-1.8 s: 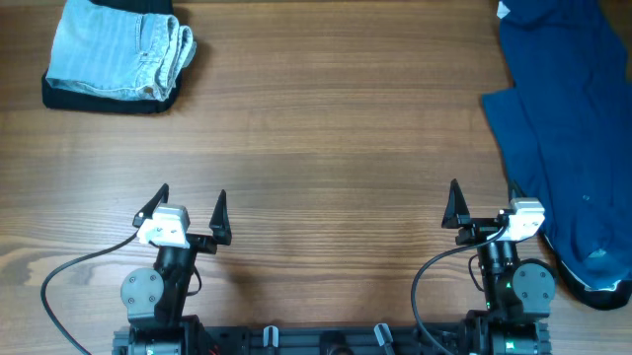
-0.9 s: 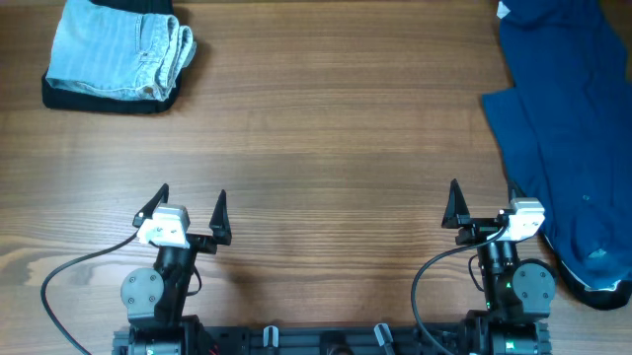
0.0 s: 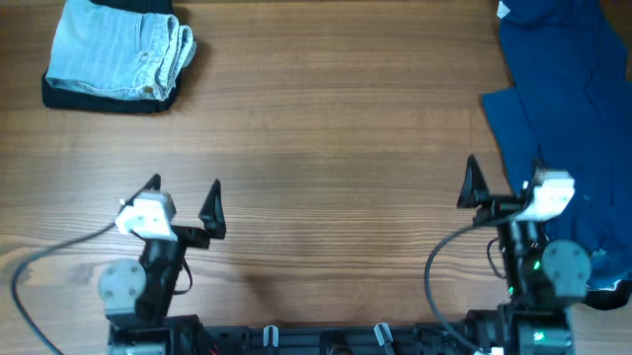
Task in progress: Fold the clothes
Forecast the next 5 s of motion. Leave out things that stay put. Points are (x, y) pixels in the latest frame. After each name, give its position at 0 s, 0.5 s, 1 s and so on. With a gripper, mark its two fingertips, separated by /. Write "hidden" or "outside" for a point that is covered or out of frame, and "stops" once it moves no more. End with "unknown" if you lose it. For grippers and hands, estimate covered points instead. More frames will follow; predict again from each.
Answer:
blue polo shirt: (571, 133) (571, 133) (571, 133) (571, 133) (571, 133) (554, 124) (548, 125) (548, 125) (548, 125) (548, 127) (449, 116)
robot's left gripper: (159, 174)/(214, 180) (159, 125)/(210, 120) (187, 136)/(231, 129) (188, 136)/(231, 129) (190, 129)/(227, 124) (182, 117)/(216, 112) (139, 127)/(177, 113) (134, 129)/(177, 113) (136, 133)/(179, 116) (134, 128)/(177, 112) (85, 142)/(126, 117)
robot's right gripper: (473, 155)/(532, 154) (462, 89)/(516, 90) (473, 105)/(514, 110) (477, 109)/(509, 116) (487, 115)/(488, 115) (397, 75)/(398, 75) (306, 101)/(314, 99) (387, 95)/(431, 99) (402, 99)/(436, 103) (411, 106)/(412, 106) (277, 96)/(277, 95)

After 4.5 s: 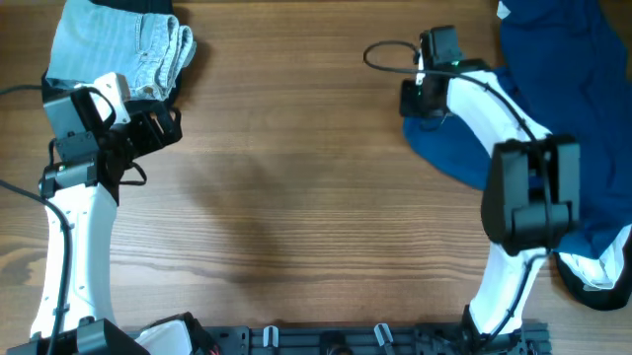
blue polo shirt: (548, 127) (449, 116) (399, 130) (436, 127) (441, 122) (397, 168) (381, 193) (408, 187) (434, 182) (439, 180) (439, 180)
robot's left gripper: (134, 128)/(177, 112) (85, 142)/(126, 117) (66, 151)/(106, 123) (126, 103)/(167, 91) (171, 67)/(217, 64) (132, 77)/(176, 66) (136, 78)/(179, 68) (189, 93)/(232, 91) (268, 125)/(307, 144) (296, 153)/(321, 169) (310, 167)/(320, 175)
robot's right gripper: (411, 106)/(412, 106) (277, 96)/(277, 95) (239, 132)/(240, 132) (487, 66)/(488, 66) (449, 69)/(450, 69) (285, 139)/(286, 138) (584, 84)/(585, 85) (538, 18)/(538, 18) (526, 15)/(527, 15) (518, 12)/(522, 13) (518, 10)/(522, 11)

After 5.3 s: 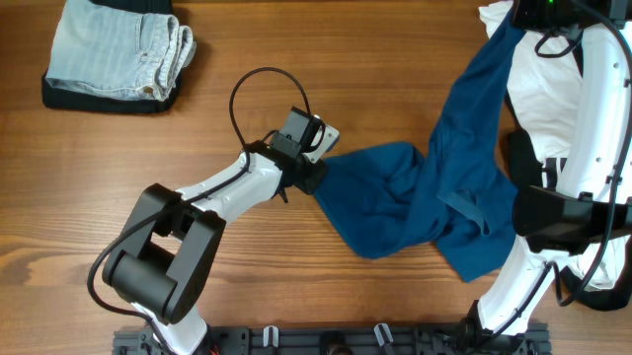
blue polo shirt: (439, 180) (398, 154) (376, 129) (380, 121) (389, 117) (398, 113) (400, 112) (400, 112) (400, 112) (400, 112) (395, 109)
robot's left gripper: (313, 168)/(313, 168) (256, 87)/(256, 87) (186, 78)/(186, 78) (161, 74)/(161, 74) (160, 87)/(209, 87) (317, 150)/(345, 174) (341, 180)/(361, 204) (334, 165)/(351, 185) (338, 172)/(349, 186) (341, 176)/(348, 184) (310, 126)/(310, 127)
robot's right gripper: (518, 11)/(522, 12) (517, 13)/(522, 14) (548, 0)/(548, 1) outside outside (567, 5)/(568, 5) stops

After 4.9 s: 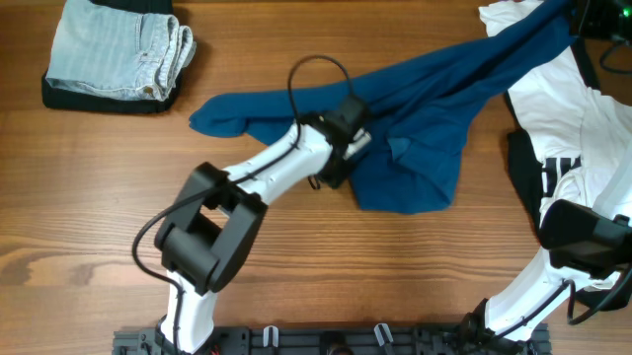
blue polo shirt: (400, 112) (384, 93) (375, 79) (373, 158) (355, 138) (341, 104) (341, 104) (341, 104) (341, 105) (346, 111) (346, 111)
robot's left gripper: (329, 168)/(329, 168) (179, 5)/(179, 5) outside outside (98, 0)/(98, 0) outside outside outside outside outside (126, 37)/(185, 31)
robot's right gripper: (567, 7)/(568, 7) (565, 12)/(566, 12) outside outside outside outside outside outside outside outside (485, 16)/(539, 26)

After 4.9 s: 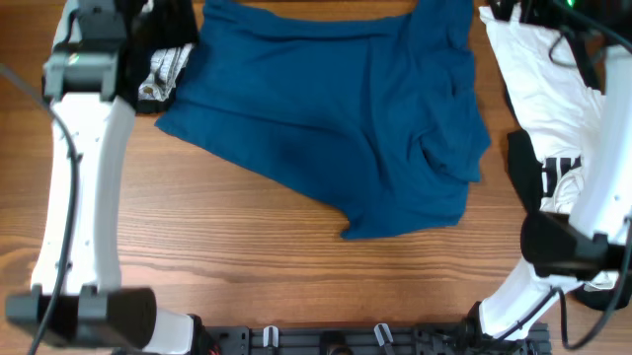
blue polo shirt: (346, 111) (346, 111) (346, 111) (345, 112) (342, 114) (335, 118) (329, 121) (329, 121) (329, 120) (331, 124) (329, 126)
robot's left gripper: (125, 19)/(185, 13) (132, 115)/(172, 91) (157, 132)/(184, 113) (168, 131)/(183, 120) (175, 147)/(176, 147) (143, 165)/(144, 164) (133, 169)/(134, 169) (131, 163)/(132, 163) (131, 158)/(131, 158) stops
robot's right gripper: outside/(542, 9) (452, 50)/(499, 64) (406, 77)/(449, 86) (403, 79)/(446, 87) (404, 86)/(446, 94) (412, 105)/(456, 116) (422, 155)/(469, 169) (391, 221)/(425, 232) (405, 223)/(422, 232) (424, 237)/(424, 237) (435, 223)/(435, 223)

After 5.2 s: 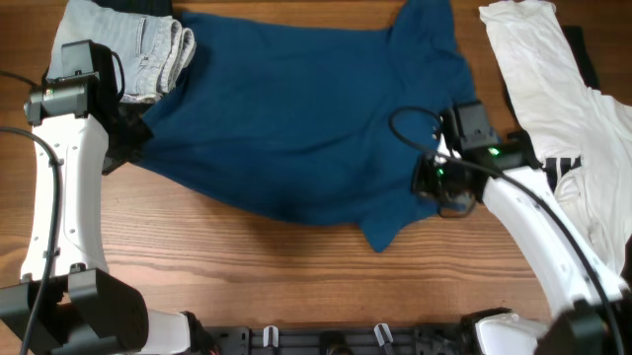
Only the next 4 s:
blue polo shirt: (327, 125) (328, 118) (329, 117) (330, 117) (330, 117) (330, 119) (332, 124) (337, 133) (340, 139)
robot's left gripper: (126, 153)/(126, 153) (125, 149)/(125, 149) (126, 145)/(126, 145) (126, 145)/(127, 145) (129, 144)/(129, 143) (128, 143)/(129, 143) (112, 164)/(112, 164) (115, 191)/(115, 191) (137, 193)/(137, 192)
robot's right gripper: (419, 185)/(419, 185) (393, 165)/(425, 174) (401, 207)/(424, 215) (394, 211)/(412, 217) (397, 204)/(401, 206) (421, 209)/(421, 209) (513, 167)/(513, 168) (526, 182)/(527, 183) (497, 165)/(498, 165)

